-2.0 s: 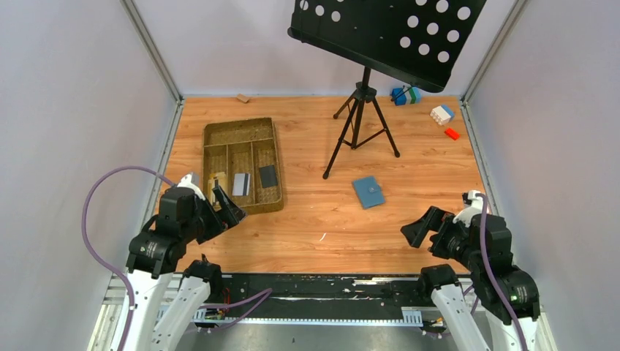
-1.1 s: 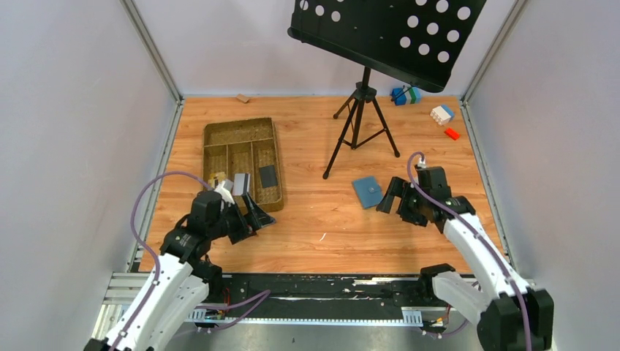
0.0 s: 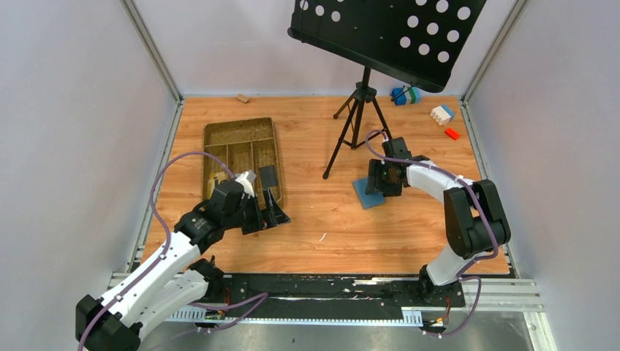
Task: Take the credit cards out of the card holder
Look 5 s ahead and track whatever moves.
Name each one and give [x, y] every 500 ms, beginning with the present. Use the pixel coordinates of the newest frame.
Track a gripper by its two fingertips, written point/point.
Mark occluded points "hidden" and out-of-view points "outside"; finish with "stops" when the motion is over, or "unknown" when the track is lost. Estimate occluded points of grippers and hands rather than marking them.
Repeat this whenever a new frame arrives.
blue card holder: [368, 192] [367, 190] [367, 190] [369, 189] [369, 190] [361, 196] [341, 210] [323, 222] [319, 224] stops
robot's left gripper: [268, 226]/[289, 219] [270, 226]/[291, 219] [282, 226]/[303, 220] [280, 227]/[300, 221] [278, 228]/[299, 223] [278, 229]/[299, 223] [295, 229]/[313, 222] [313, 220]/[321, 216] [314, 219]/[314, 219] stops
robot's right gripper: [369, 192]/[383, 194] [373, 194]/[375, 195] [364, 191]/[387, 197] [365, 187]/[385, 191] [372, 186]/[381, 187] [365, 192]/[372, 193] [345, 204]/[351, 206] [327, 219]/[332, 220] [343, 218]/[360, 217] [320, 218]/[340, 214] [336, 220]/[345, 219]

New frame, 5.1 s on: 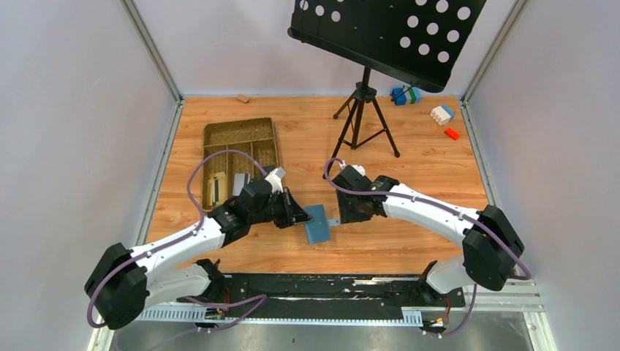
blue card holder: [316, 224] [318, 223] [320, 222] [320, 222] [329, 224] [329, 226] [329, 227] [329, 226] [331, 224] stops
robot's left gripper: [312, 218]/[312, 218] [312, 217]/[312, 217] [314, 216]/[314, 216] [311, 219]/[315, 217] [305, 230]/[325, 225] [310, 229]/[331, 226] [313, 229]/[332, 228] [314, 226]/[323, 226] [306, 224]/[314, 224] [305, 231]/[318, 231] [308, 224]/[327, 223]
robot's right gripper: [344, 221]/[352, 220] [339, 213]/[359, 209] [332, 220]/[342, 217] [339, 220]/[339, 220] [341, 225]/[341, 225] [342, 228]/[342, 228] [344, 229]/[344, 229] [349, 225]/[349, 225] stops

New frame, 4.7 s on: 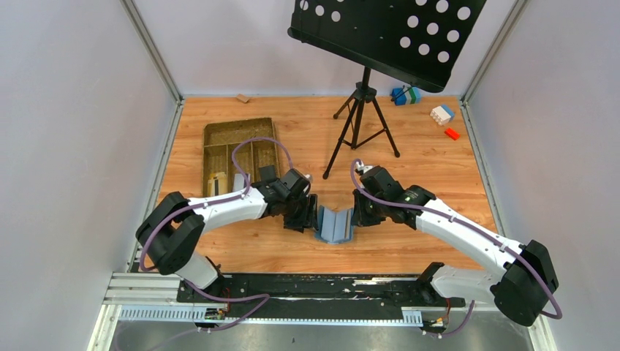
robot's left gripper: [304, 231]/[320, 231] [310, 224]/[329, 223] [320, 228]/[331, 227] [322, 234]/[322, 234] [321, 236]/[321, 236] [322, 236]/[322, 236] [324, 238]/[324, 238] [325, 235]/[326, 235] [325, 234]/[334, 233] [323, 235]/[337, 234] [324, 236]/[342, 234]
robot's right gripper: [354, 223]/[354, 223] [353, 223]/[353, 223] [352, 223]/[352, 223] [355, 229]/[370, 230] [355, 233]/[374, 237] [352, 235]/[367, 238] [346, 231]/[360, 235] [352, 233]/[355, 233] [349, 231]/[352, 231] [346, 227]/[348, 227] [344, 225]/[346, 225]

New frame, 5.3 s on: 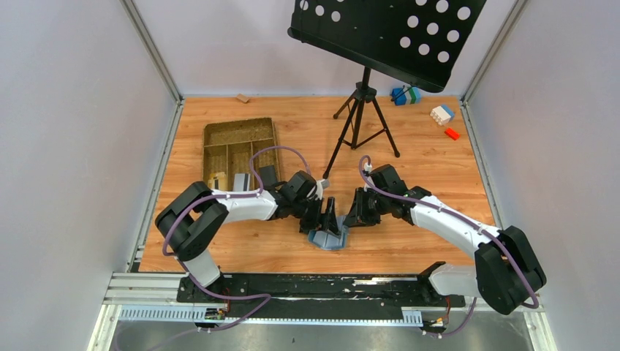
blue card holder: [328, 234] [339, 234] [342, 234] [342, 234] [340, 235] [339, 235] [339, 235] [337, 234] [333, 234] stops
gold credit card: hidden [344, 237] [346, 237] [345, 238] [344, 238] [342, 238] [341, 238] hidden [326, 233] stops
robot's left gripper: [323, 238]/[341, 236] [330, 237]/[338, 236] [331, 237]/[338, 235] [330, 238]/[338, 236] [326, 241]/[338, 238] [324, 244]/[338, 240] [320, 243]/[334, 238] [321, 240]/[331, 236] [318, 241]/[326, 236] [318, 238]/[322, 235] [317, 238]/[317, 238]
robot's right gripper: [344, 225]/[346, 225] [341, 225]/[350, 226] [342, 227]/[352, 229] [339, 231]/[351, 234] [338, 232]/[351, 235] [333, 230]/[349, 233] [332, 229]/[347, 232] [331, 229]/[346, 232] [332, 229]/[348, 232] [336, 230]/[348, 232] [340, 223]/[348, 223]

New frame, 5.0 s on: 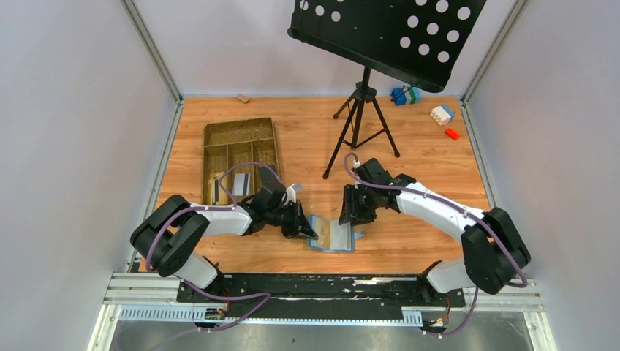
blue card holder: [331, 234] [331, 234] [334, 226] [336, 221] [337, 218] [337, 219] [332, 227] stops
gold credit card: [323, 232] [323, 231] [330, 222] [330, 217] [329, 215] [335, 215] [343, 215] [333, 206] [325, 200] [321, 202] hidden
robot's left gripper: [317, 238]/[317, 238] [318, 237]/[318, 237] [324, 227]/[324, 227] [324, 223]/[324, 223] [324, 222]/[324, 222] [325, 220]/[325, 220] [317, 230]/[319, 227] [308, 217]/[316, 214] [318, 208]/[321, 204] [320, 203]/[320, 203] [267, 189]/[267, 189]
robot's right gripper: [340, 223]/[349, 224] [329, 229]/[335, 230] [332, 229]/[338, 232] [333, 222]/[334, 223] [334, 219]/[334, 220] [340, 216]/[340, 216] [352, 220]/[352, 220] [341, 209]/[341, 209] [331, 201]/[331, 201] [328, 204]/[331, 206] [332, 210]/[344, 213]

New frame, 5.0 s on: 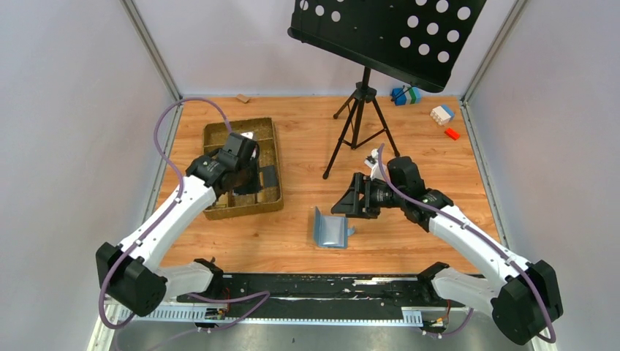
robot's left gripper: [261, 190]/[261, 190] [220, 183]/[220, 183] [217, 179]/[217, 179] [215, 189]/[215, 189] [210, 188]/[229, 187] [259, 215]/[285, 214] [276, 224]/[300, 224] [290, 236]/[314, 236] [309, 233]/[334, 236] [317, 226]/[341, 232] [314, 235]/[334, 241]
robot's right gripper: [332, 211]/[344, 214] [338, 217]/[350, 219] [345, 223]/[357, 223] [344, 222]/[357, 222] [346, 223]/[360, 224] [349, 228]/[369, 232] [347, 233]/[364, 236] [353, 229]/[353, 229] stops

